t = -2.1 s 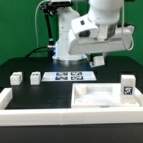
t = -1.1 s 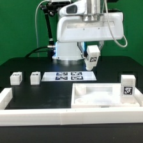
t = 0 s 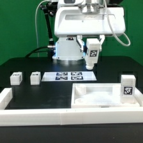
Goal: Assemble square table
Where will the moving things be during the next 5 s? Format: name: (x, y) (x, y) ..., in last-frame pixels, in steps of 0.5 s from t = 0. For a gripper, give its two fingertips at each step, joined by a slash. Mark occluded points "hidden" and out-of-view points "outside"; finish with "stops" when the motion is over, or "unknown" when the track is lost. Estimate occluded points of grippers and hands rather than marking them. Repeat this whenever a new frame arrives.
white tagged table leg: (92, 53) (87, 54) (87, 59) (87, 63) (83, 67) (80, 72) (81, 74) (81, 76) (81, 77) (79, 78) (80, 79)
gripper: (86, 51)/(96, 51) (81, 52)/(91, 52) (80, 56)/(91, 55) (80, 61)/(91, 60) (75, 65)/(86, 65) (72, 72)/(84, 72) (71, 73)/(83, 74) (74, 74)/(86, 74) (73, 75)/(85, 75) (71, 77)/(83, 76) (71, 77)/(83, 77)

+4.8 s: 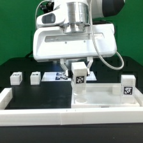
white tagged table leg: (79, 78) (82, 81) (82, 84) (80, 87) (77, 88) stops
white square tabletop: (103, 96) (103, 96) (102, 96) (101, 96) (98, 97) stops
white tagged table leg: (128, 90) (128, 90) (127, 90) (125, 90) (122, 90) stops
gripper: (71, 77)/(83, 76) (74, 79)/(86, 78) (74, 84)/(86, 83) (72, 85)/(83, 85) (69, 87)/(81, 87) (63, 87)/(88, 87) (61, 87)/(87, 87) (63, 77)/(89, 76) (66, 85)/(92, 82) (65, 83)/(92, 78) (62, 82)/(89, 78)

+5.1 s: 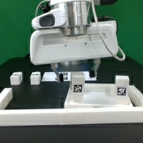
white tagged table leg: (77, 88) (77, 88) (76, 88) (77, 88) (81, 88) (84, 89) (85, 89) (85, 89) stops
white square tabletop: (98, 97) (98, 97) (98, 97) (100, 96) (104, 96) (106, 97) stops
white tagged table leg: (122, 90) (122, 90) (122, 90) (124, 90) (129, 89) (132, 90) stops
gripper: (62, 81)/(89, 78) (62, 83)/(88, 80) (69, 82)/(81, 81) (69, 82)/(81, 81) (74, 82)/(85, 81) (78, 82)/(87, 82) (81, 82)/(88, 83) (78, 81)/(97, 82) (74, 83)/(100, 82) (74, 85)/(101, 83) (73, 85)/(98, 83)

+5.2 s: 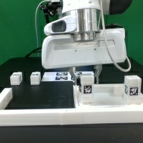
gripper: (79, 85)/(92, 83) (80, 85)/(92, 84) (80, 84)/(91, 84) (82, 84)/(90, 85) (78, 84)/(96, 85) (75, 84)/(101, 83) (75, 84)/(102, 82) (74, 85)/(99, 82) (79, 85)/(93, 83) (80, 84)/(91, 83) (80, 83)/(92, 84)

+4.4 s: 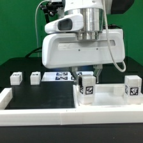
white tagged table leg: (87, 90) (86, 90) (85, 90) (84, 90) (83, 90) (83, 90) (83, 90) (84, 90) stops
gripper: (81, 84)/(91, 83) (80, 83)/(92, 83) (80, 84)/(90, 85) (81, 84)/(90, 85) (74, 84)/(99, 85) (70, 85)/(96, 84) (70, 85)/(96, 83) (75, 85)/(90, 84) (77, 84)/(89, 84) (80, 84)/(91, 85) (82, 84)/(90, 85)

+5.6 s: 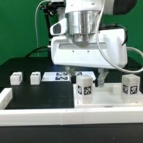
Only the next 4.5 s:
gripper: (76, 83)/(97, 86) (74, 84)/(100, 85) (72, 85)/(98, 83) (73, 85)/(91, 84) (77, 85)/(88, 84) (76, 85)/(88, 85) (80, 84)/(90, 86) (82, 84)/(89, 86) (79, 83)/(94, 88) (75, 84)/(99, 86)

